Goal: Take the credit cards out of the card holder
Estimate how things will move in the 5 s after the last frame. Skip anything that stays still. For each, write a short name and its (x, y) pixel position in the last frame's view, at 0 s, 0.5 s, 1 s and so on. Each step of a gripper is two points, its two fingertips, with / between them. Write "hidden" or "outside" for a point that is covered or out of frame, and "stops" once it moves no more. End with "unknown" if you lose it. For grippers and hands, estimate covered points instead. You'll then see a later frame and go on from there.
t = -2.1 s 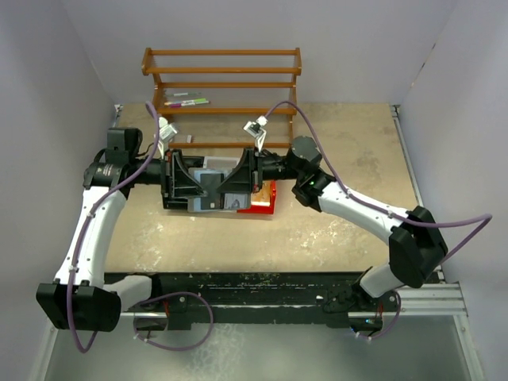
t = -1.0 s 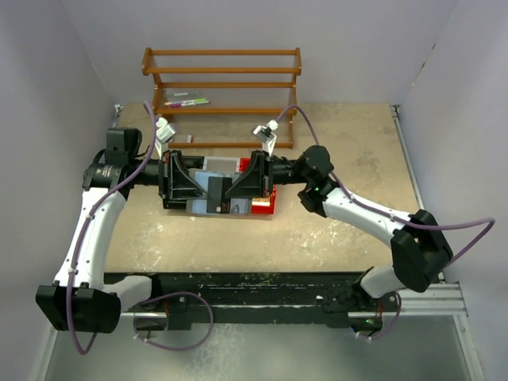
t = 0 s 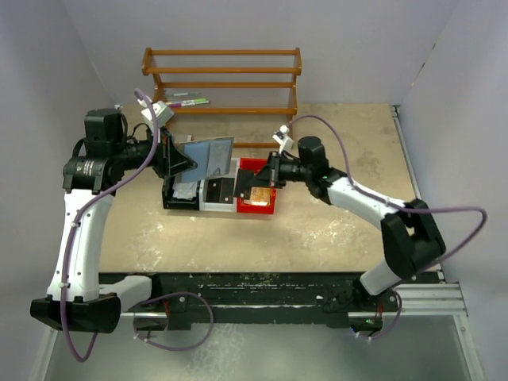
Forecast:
grey card holder with blue sleeves: (204, 160) (206, 162) (209, 166) (212, 169) (217, 170) (219, 170) (219, 177) (214, 184) (204, 195) (199, 200) (201, 192)
black credit card: (244, 183) (223, 188) (221, 190) (221, 190) (221, 190) (221, 190) (221, 190) (221, 190) hidden hidden (221, 190)
silver credit card: (219, 158) (222, 160) (226, 166) (228, 169) (232, 170) (234, 170) (234, 177) (226, 179) (216, 187) (212, 190) (213, 179)
robot's left gripper: (196, 162)/(197, 163) (198, 164)/(199, 165) (199, 169)/(200, 171) (201, 171)/(202, 173) (205, 171)/(205, 172) (206, 170)/(206, 171) (206, 169)/(208, 176) (201, 165)/(208, 180) (205, 175)/(208, 187) (209, 184)/(209, 185) (210, 169)/(210, 169)
robot's right gripper: (248, 184)/(248, 184) (222, 181)/(222, 181) (216, 184)/(221, 184) (228, 163)/(241, 162) (251, 176)/(255, 169) (239, 180)/(239, 174) (236, 180)/(235, 180) (227, 181)/(227, 180) (211, 192)/(212, 192) (212, 199)/(213, 193) (220, 191)/(219, 186)

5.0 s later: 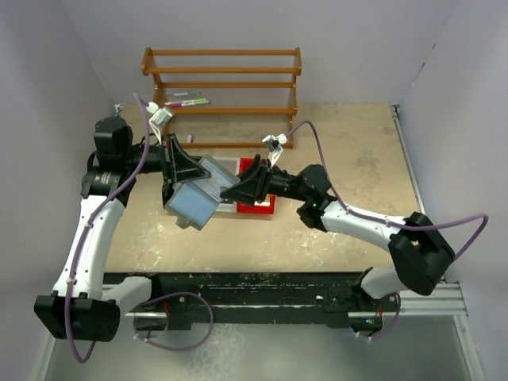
grey card holder with blue sleeves: (202, 192) (197, 193) (211, 201) (220, 203) (223, 195) (228, 197) (227, 193) (220, 180) (218, 172) stops
silver credit card: (214, 179) (201, 178) (211, 188) (217, 189) (216, 180) (214, 186) (211, 185) (205, 176) (205, 168) stops
robot's left gripper: (210, 171)/(210, 171) (205, 167)/(209, 180) (208, 188)/(209, 192) (216, 194)/(216, 195) (218, 180)/(220, 186) (218, 190)/(219, 199) (218, 195)/(218, 197) (208, 177)/(208, 177) (207, 169)/(207, 169) stops
robot's right gripper: (220, 194)/(220, 187) (211, 187)/(211, 186) (218, 194)/(218, 193) (226, 203)/(229, 195) (231, 192)/(231, 192) (227, 189)/(227, 189) (230, 195)/(230, 194) (255, 164)/(265, 154) (222, 176)/(227, 170) (216, 174)/(219, 172) (213, 172)/(215, 171)

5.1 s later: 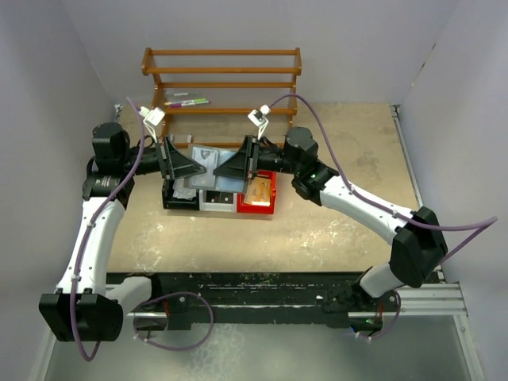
grey card holder with blue sleeves: (217, 168) (214, 176) (213, 179) (213, 177) (212, 180) (212, 180) (212, 178) (213, 181) (213, 182) (213, 181) (210, 171)
silver credit card: (203, 167) (201, 174) (202, 177) (202, 175) (204, 178) (205, 178) (206, 177) (210, 182) (216, 185) (219, 184) (229, 184)
robot's left gripper: (206, 167)/(206, 168) (205, 173)/(205, 174) (205, 177)/(205, 178) (205, 173)/(205, 175) (206, 177)/(205, 179) (206, 178)/(206, 179) (206, 174)/(206, 175) (207, 180)/(206, 181) (207, 180)/(207, 180) (207, 180)/(207, 181) (204, 166)/(205, 166)
robot's right gripper: (213, 172)/(214, 172) (212, 180)/(212, 180) (213, 190)/(213, 187) (212, 183)/(212, 183) (214, 187)/(214, 187) (219, 189)/(219, 187) (215, 182)/(215, 182) (220, 188)/(220, 188) (225, 192)/(225, 192) (224, 189)/(223, 188) (242, 184)/(242, 184)

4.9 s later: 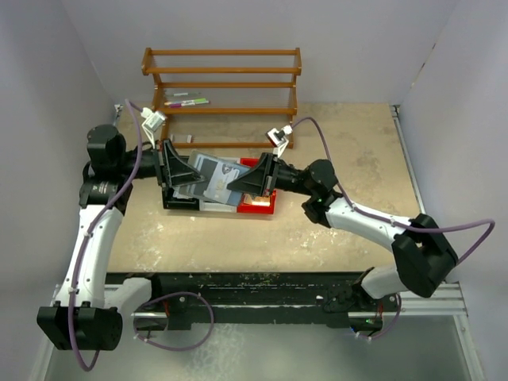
grey card holder with blue sleeves: (213, 179) (202, 152) (180, 134) (189, 139) (190, 143) (191, 146) (190, 148) (191, 151) (195, 156) (205, 169) (210, 180)
black credit card: hidden (221, 190) (221, 190) (221, 190) (221, 190) (221, 190) (221, 190) (228, 192) (250, 196) (259, 195) (259, 195)
silver credit card: (221, 183) (244, 186) (196, 176) (185, 179) (185, 183) (185, 184) (185, 184) (192, 185) (212, 189) (222, 188) hidden
black, white and red three-bin tray: (219, 186) (219, 186) (219, 186) (219, 186) (219, 186) (219, 186) (219, 186) (226, 187) (247, 190) (256, 190) (256, 190)
robot's left gripper: (206, 174)/(206, 175) (195, 150)/(197, 151) (174, 134)/(176, 134) (181, 137)/(183, 138) (182, 141)/(184, 142) (183, 144)/(185, 145) (182, 145)/(184, 146) (182, 150)/(184, 151) (186, 154)/(188, 155) (195, 168)/(197, 169) (200, 177)/(201, 178)
robot's right gripper: (228, 185)/(228, 185) (251, 189)/(251, 189) (201, 180)/(201, 181) (188, 180)/(188, 180) (186, 177)/(189, 178) (205, 163)/(214, 164) (233, 174)/(245, 174) (237, 178)/(244, 178) (264, 183)/(270, 184) (262, 168)/(279, 170) (247, 160)/(260, 154)

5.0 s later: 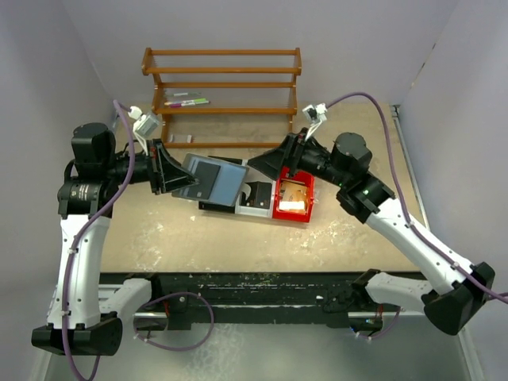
grey card holder with blue sleeves: (210, 179) (212, 185) (212, 186) (217, 189) (221, 189) stops
robot's right gripper: (249, 160)/(262, 154) (227, 177)/(229, 169) (221, 182)/(221, 182) (224, 186)/(224, 185) (231, 184)/(231, 184) stops

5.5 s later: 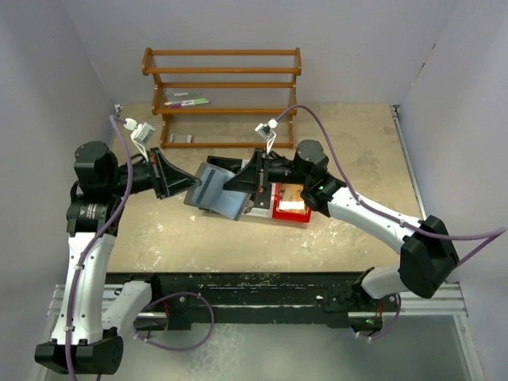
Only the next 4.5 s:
grey card holder with blue sleeves: (218, 191) (213, 192) (213, 196) (212, 195) (214, 199) (215, 206) (216, 201) (218, 185) (218, 188) (217, 196)
robot's left gripper: (201, 178)/(201, 178) (192, 171)/(195, 173) (200, 178)/(205, 183) (204, 186)/(204, 186) (204, 189)/(204, 190) (207, 195)/(207, 196) (206, 185)/(210, 197) (208, 185)/(211, 192) (209, 185)/(209, 185) (209, 192)/(209, 193)
robot's right gripper: (223, 187)/(223, 187) (221, 189)/(221, 189) (221, 193)/(221, 193) (223, 195)/(223, 194) (247, 165)/(250, 153) (212, 192)/(210, 185) (213, 186)/(213, 186) (232, 159)/(232, 159) (228, 173)/(228, 172) (216, 191)/(216, 190)

